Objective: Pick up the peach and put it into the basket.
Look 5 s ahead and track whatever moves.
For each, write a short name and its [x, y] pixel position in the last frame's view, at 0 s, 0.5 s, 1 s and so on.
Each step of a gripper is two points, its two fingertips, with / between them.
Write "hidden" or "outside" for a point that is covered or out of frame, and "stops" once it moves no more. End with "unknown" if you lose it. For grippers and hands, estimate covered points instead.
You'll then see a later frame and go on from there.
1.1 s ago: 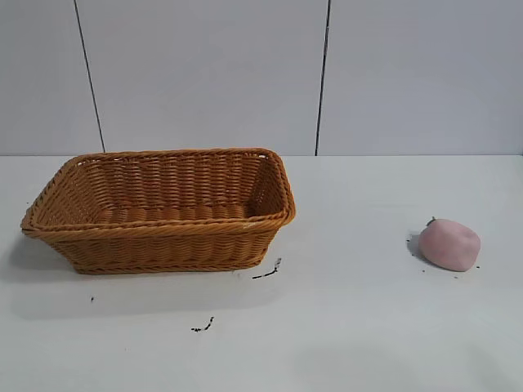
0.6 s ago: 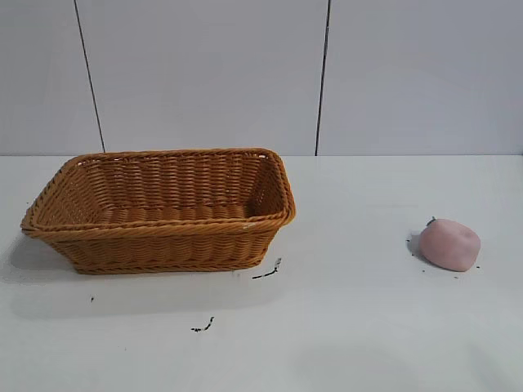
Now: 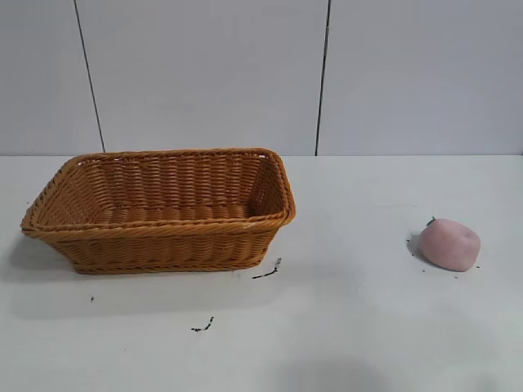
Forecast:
pink peach: [449, 244] [449, 244] [449, 244] [449, 244] [451, 234] [455, 208] [425, 114] [299, 84] [210, 174] [182, 210] [181, 214]
black robot gripper: outside outside [449, 192]/[521, 190] [419, 236]/[494, 235] [418, 236]/[479, 233] [441, 213]/[467, 202] [413, 120]/[435, 108] [288, 92]/[308, 80] [201, 184]/[220, 172] [159, 203]/[213, 181] [242, 146]/[306, 132]

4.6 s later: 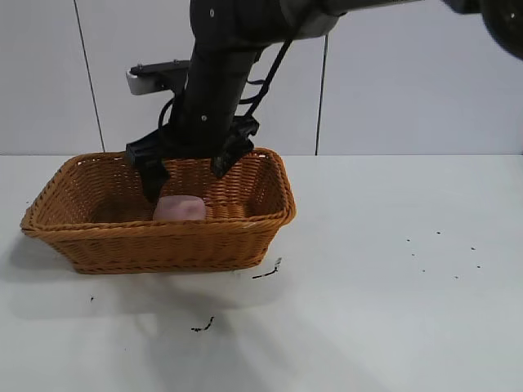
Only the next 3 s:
black robot gripper: [153, 203]/[217, 177] [264, 132]/[329, 121] [359, 89]/[427, 87] [411, 80]/[486, 79] outside outside outside

